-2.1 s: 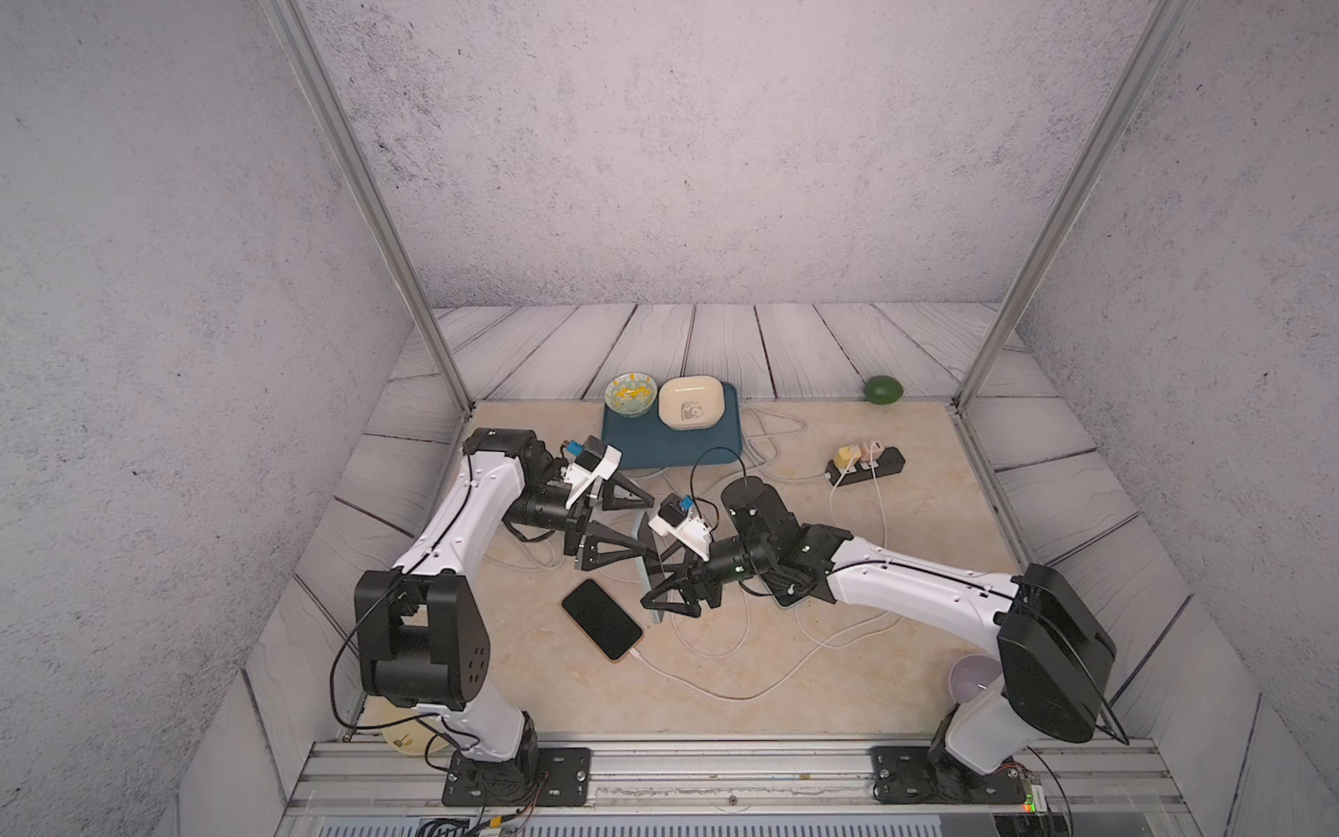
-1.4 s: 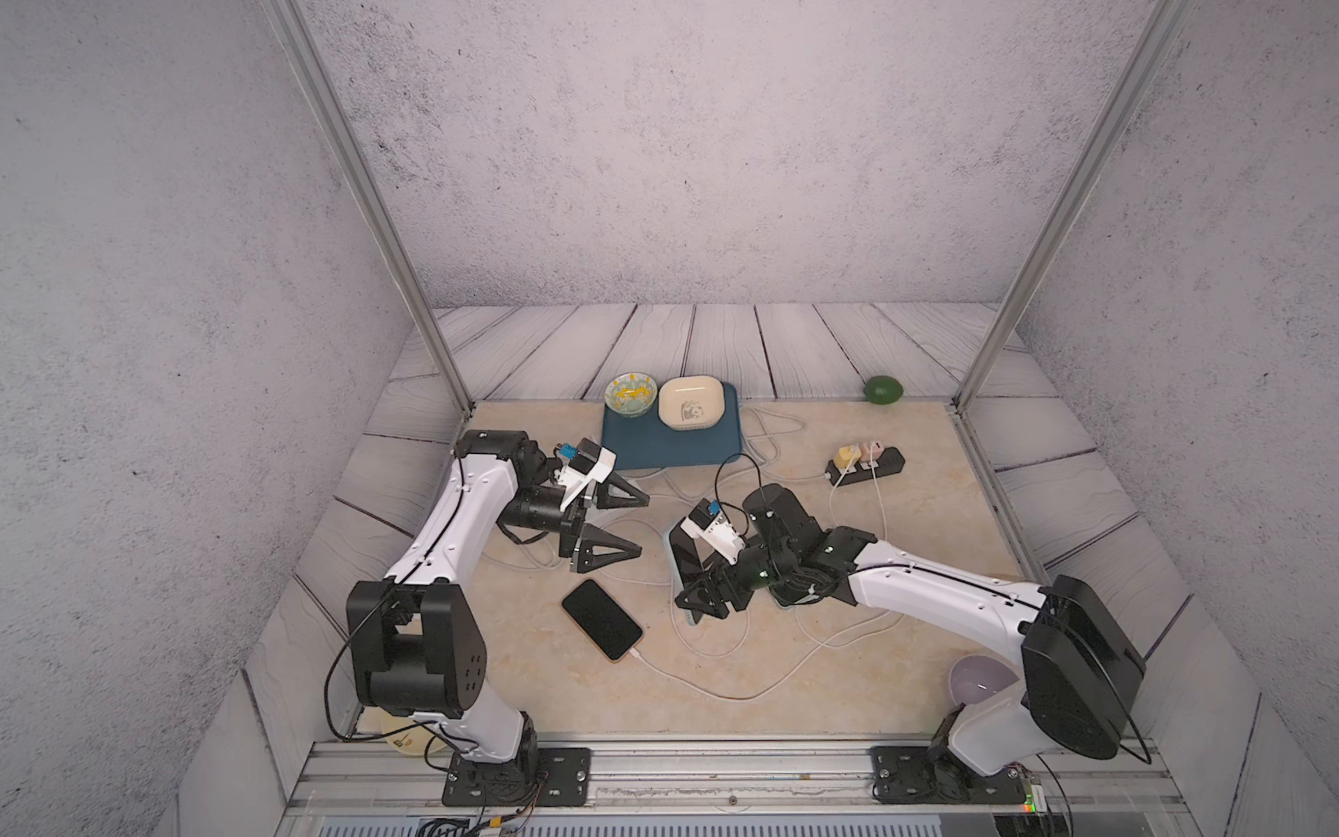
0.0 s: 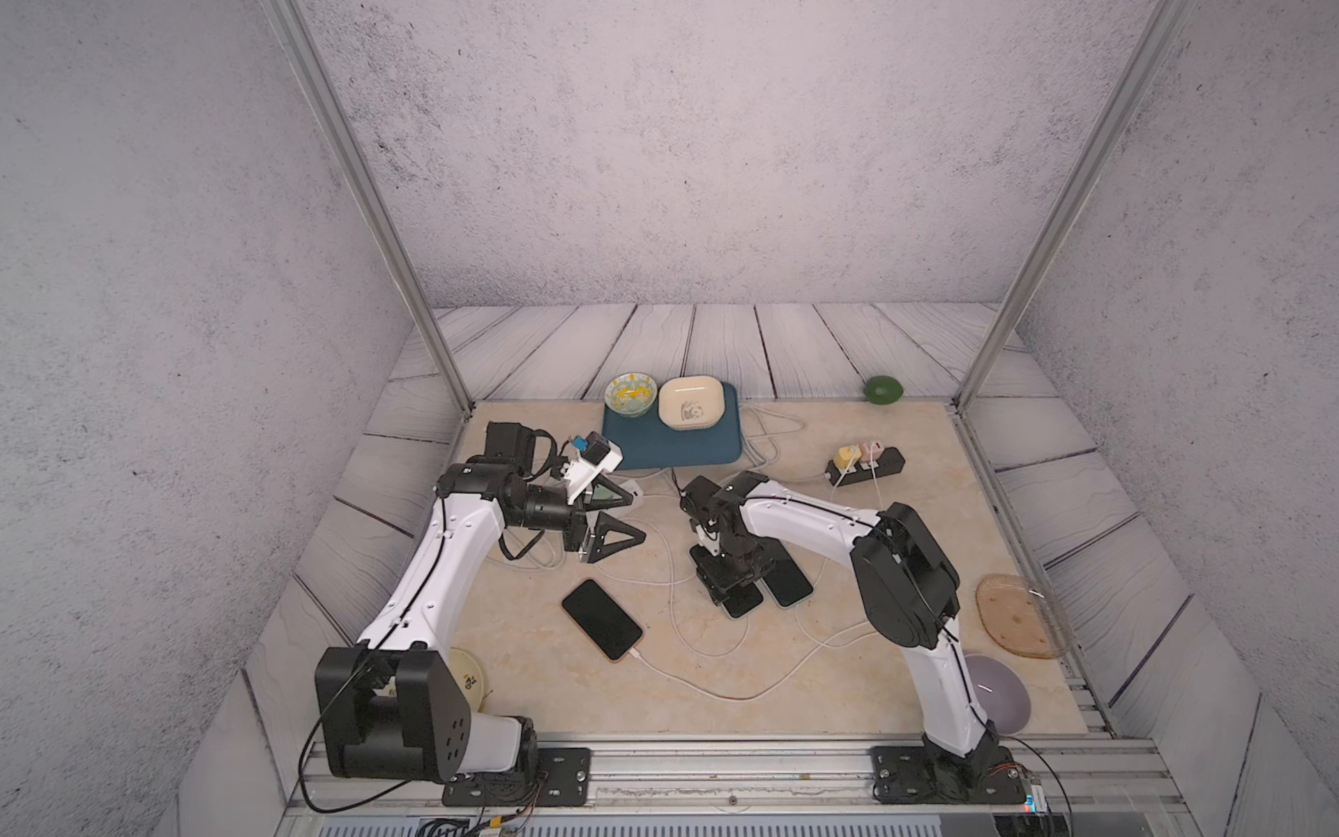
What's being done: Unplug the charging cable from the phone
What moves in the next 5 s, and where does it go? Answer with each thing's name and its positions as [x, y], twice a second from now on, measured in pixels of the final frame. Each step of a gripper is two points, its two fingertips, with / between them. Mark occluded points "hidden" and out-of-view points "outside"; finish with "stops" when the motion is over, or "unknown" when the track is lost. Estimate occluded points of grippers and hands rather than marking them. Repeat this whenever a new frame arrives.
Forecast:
phone with pink case: [600, 617] [600, 617] [600, 617] [600, 617] [600, 617] [600, 617] [600, 618] [601, 618] [617, 598] [632, 579] [647, 559]
robot's left gripper: [632, 500]/[644, 537] [630, 500]/[643, 537] [622, 498]/[637, 533] [586, 482]/[608, 513] [565, 476]/[590, 504] [547, 476]/[576, 505] [530, 491]/[562, 519] [527, 494]/[559, 522] [527, 494]/[559, 522] [529, 492]/[561, 520] [534, 484]/[562, 508]
robot's right gripper: [717, 602]/[750, 581] [719, 606]/[752, 585] [709, 601]/[750, 571] [656, 611]/[697, 577] [609, 619]/[648, 580] [589, 624]/[626, 581] [586, 640]/[622, 597] [585, 644]/[620, 601] [589, 636]/[617, 602] [609, 620]/[636, 589] [641, 569]/[673, 550]

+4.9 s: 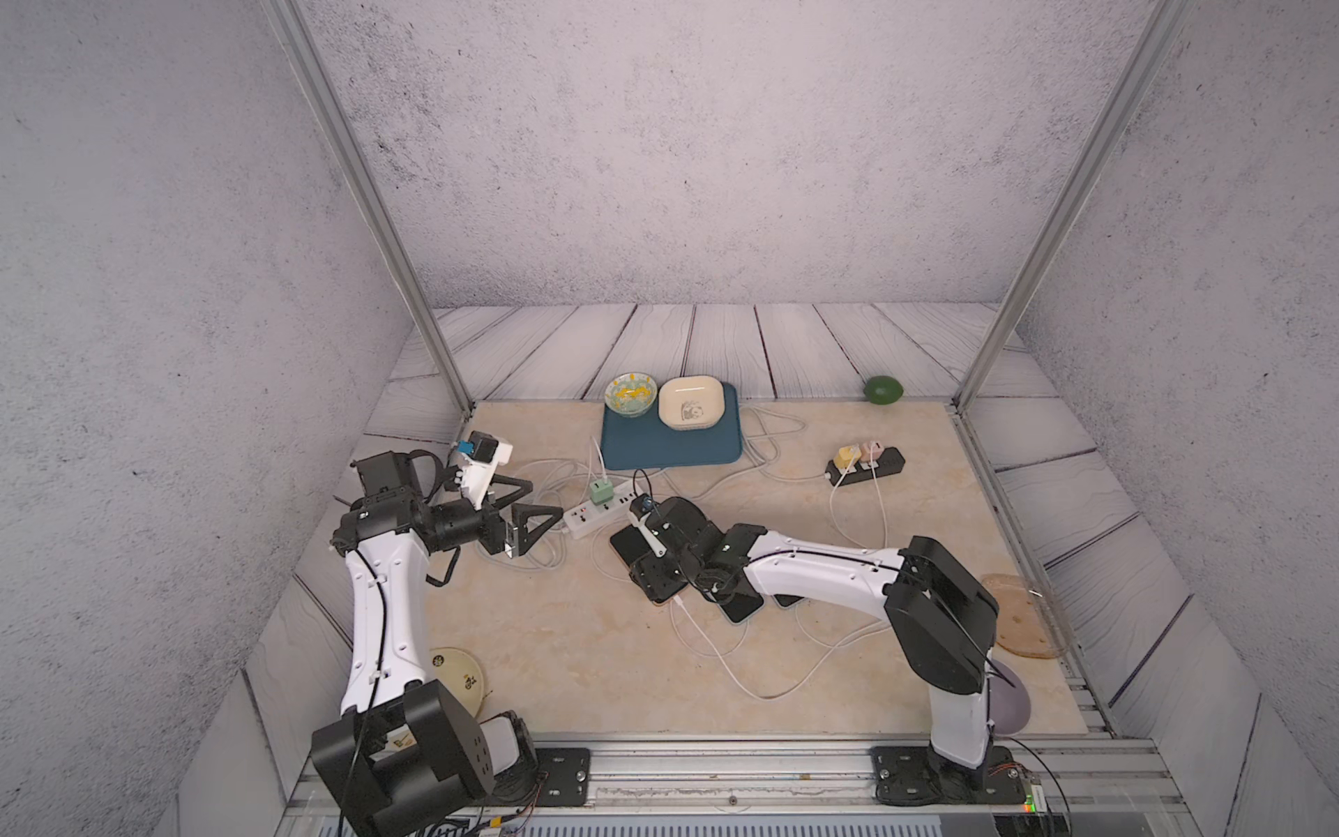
phone with pink case: [644, 563] [656, 544] [667, 525] [661, 527] [654, 528] [648, 529] [643, 530] [638, 535] stops
robot's left gripper: [532, 486]/[561, 511] [554, 481]/[576, 503] [584, 479]/[600, 503] [603, 480]/[612, 506] [622, 489]/[626, 517] [633, 496]/[637, 524] [636, 498]/[639, 526] stops
robot's right gripper: [633, 575]/[664, 552] [665, 543]/[692, 534] [662, 532]/[679, 519] [663, 525]/[666, 505] [657, 533]/[658, 512] [647, 541]/[647, 521] [643, 542]/[642, 521] [640, 544]/[638, 524] [638, 547]/[636, 527] [638, 552]/[636, 530] [647, 581]/[649, 550]

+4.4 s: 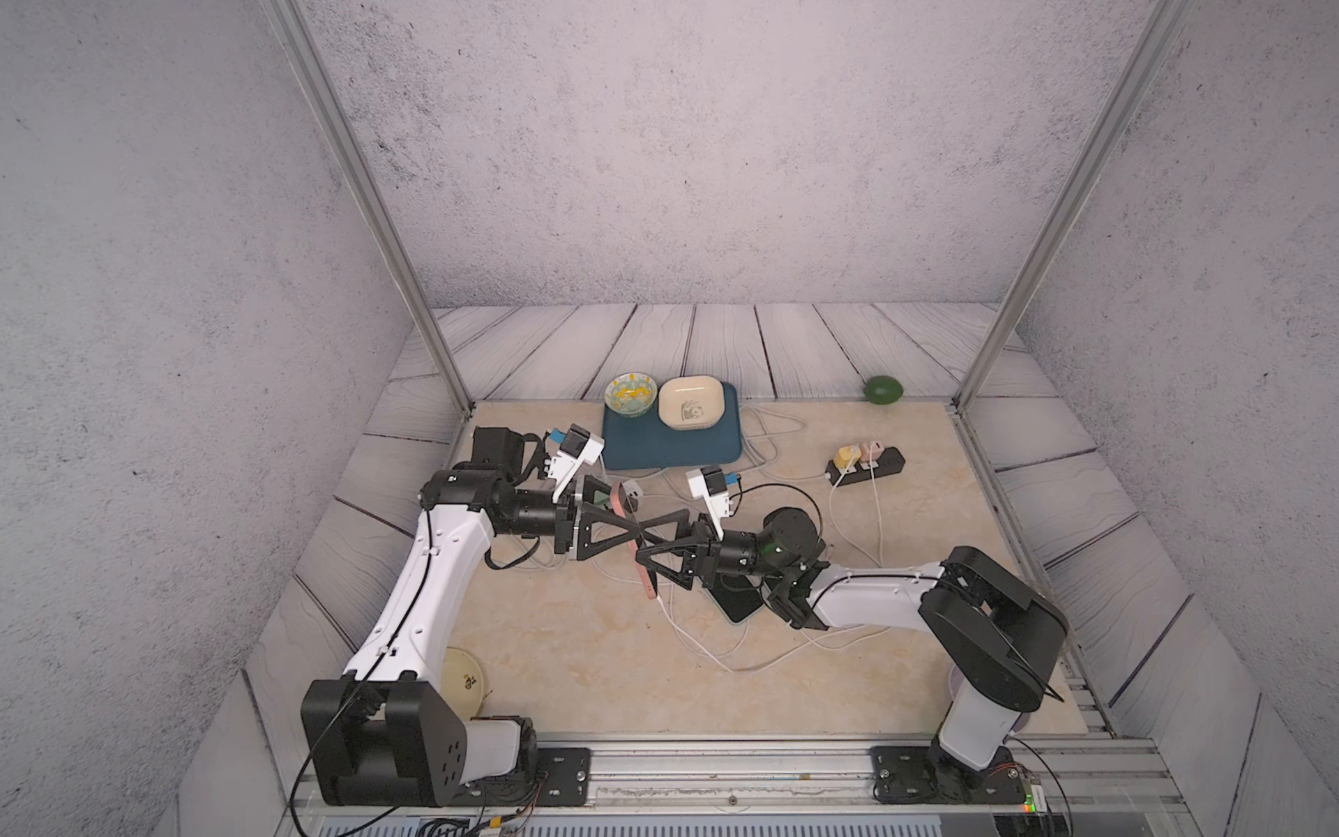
robot's right gripper: [638, 551]/[636, 529] [645, 574]/[646, 542] [656, 601]/[658, 572] [659, 611]/[660, 592] [658, 613]/[658, 606] [657, 612]/[657, 611] [656, 616]/[656, 615] [656, 618]/[656, 617] [656, 585]/[657, 584] [670, 584]/[672, 584] [674, 598]/[678, 596]

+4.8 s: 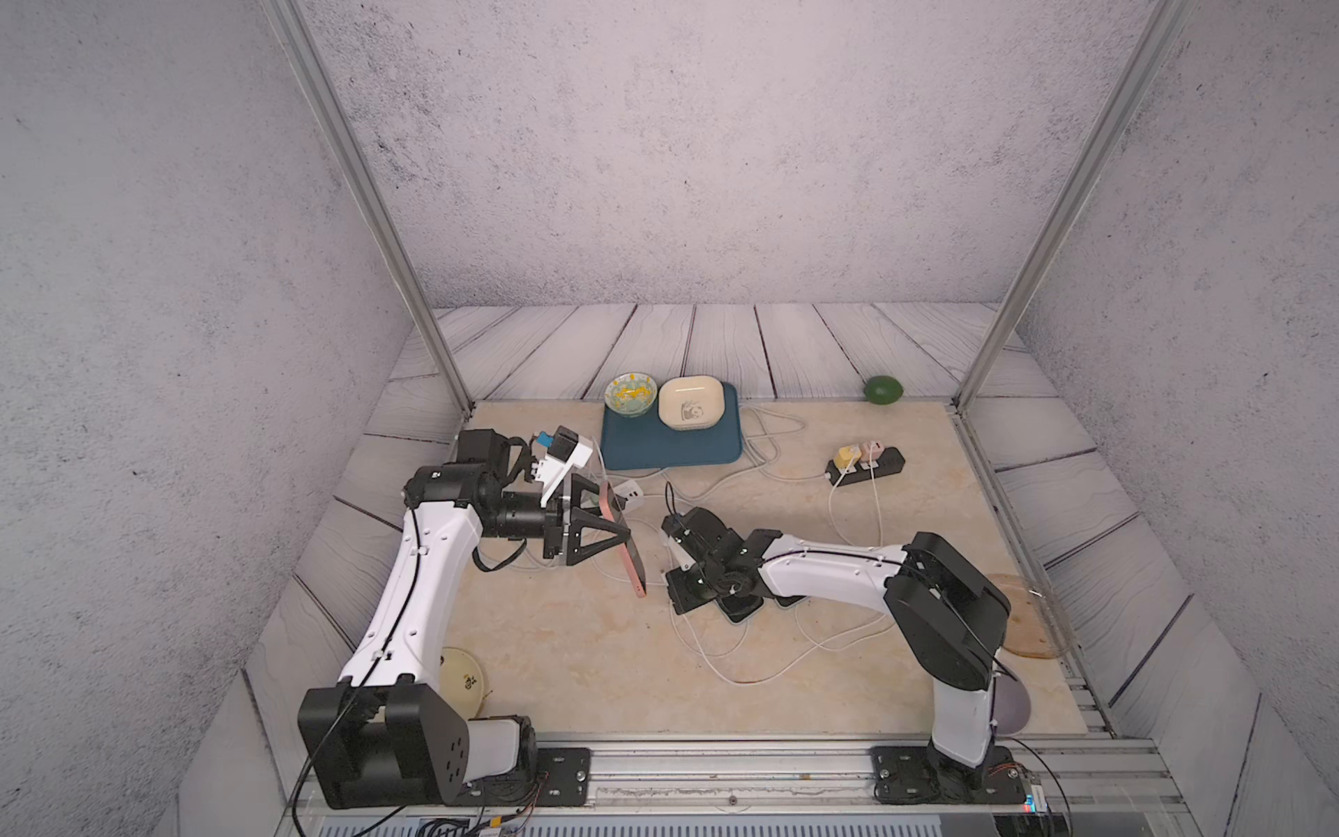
phone with pink case: [621, 538] [621, 539] [621, 544] [621, 547] [621, 549] [621, 550] [620, 552] [619, 552] [621, 556] [638, 570] [652, 575]
robot's left gripper: [624, 504]/[629, 532] [624, 504]/[629, 533] [624, 508]/[628, 539] [624, 512]/[627, 544] [624, 512]/[627, 546] [625, 513]/[627, 546] [625, 515]/[627, 549] [625, 516]/[627, 550] [624, 512]/[627, 553] [614, 499]/[623, 536] [594, 488]/[608, 521]
robot's right gripper: [672, 594]/[673, 593] [670, 602]/[687, 594] [658, 574]/[686, 559] [653, 569]/[670, 546] [644, 577]/[650, 547] [630, 590]/[631, 551] [621, 590]/[625, 553] [620, 589]/[621, 559] [621, 590]/[622, 562] [635, 604]/[645, 579] [651, 610]/[675, 587]

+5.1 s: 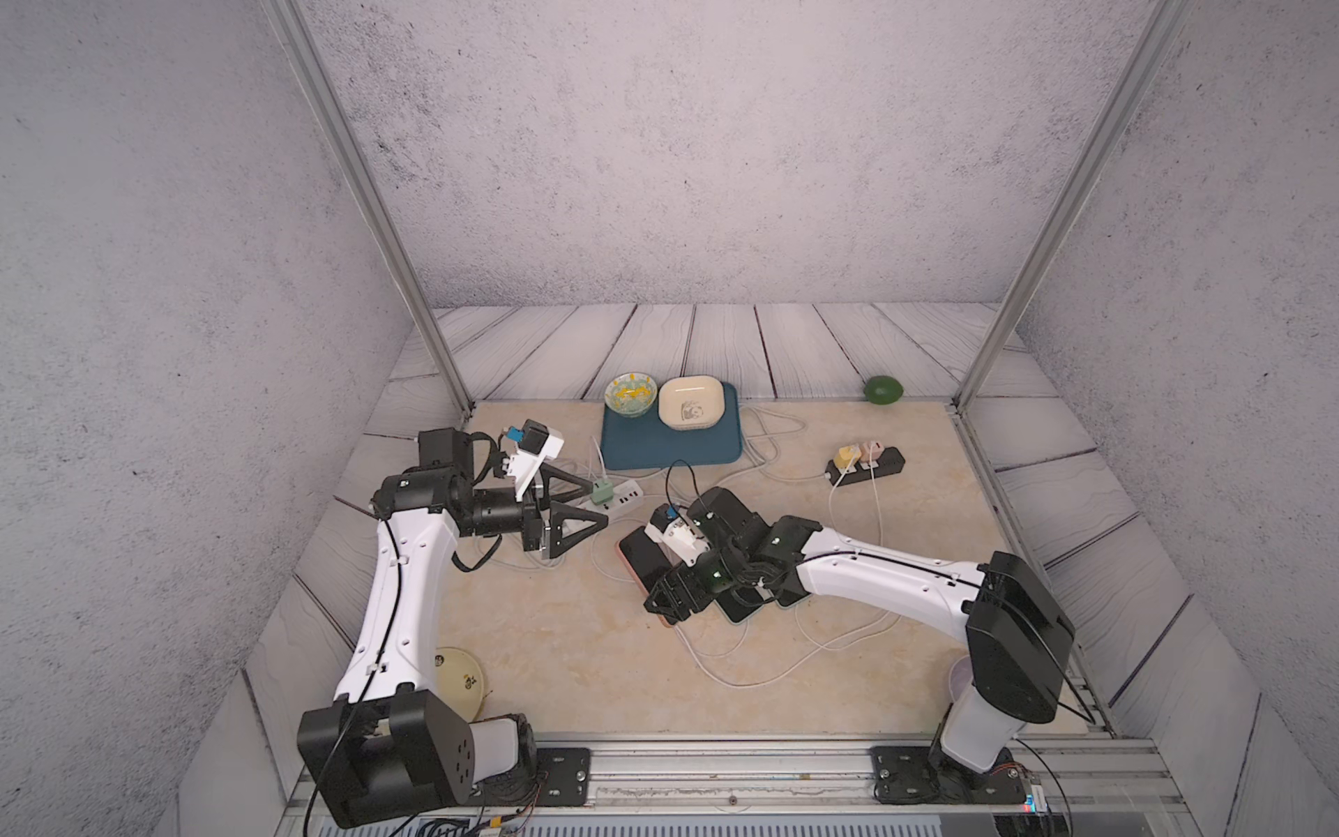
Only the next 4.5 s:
phone with pink case: [655, 575] [658, 589] [659, 601] [659, 611] stops
robot's left gripper: [592, 487]/[607, 520] [588, 485]/[604, 518] [586, 484]/[602, 517] [586, 485]/[602, 517] [584, 484]/[601, 517] [582, 486]/[599, 519] [566, 498]/[596, 519] [536, 514]/[579, 522] [513, 522]/[561, 520] [506, 506]/[556, 500]
robot's right gripper: [648, 607]/[675, 584] [657, 615]/[689, 593] [651, 632]/[684, 605] [657, 647]/[688, 619] [657, 648]/[689, 619] [657, 637]/[698, 600] [750, 537]/[799, 518] [852, 516]/[905, 515] [870, 516]/[924, 514] [865, 525]/[918, 525]

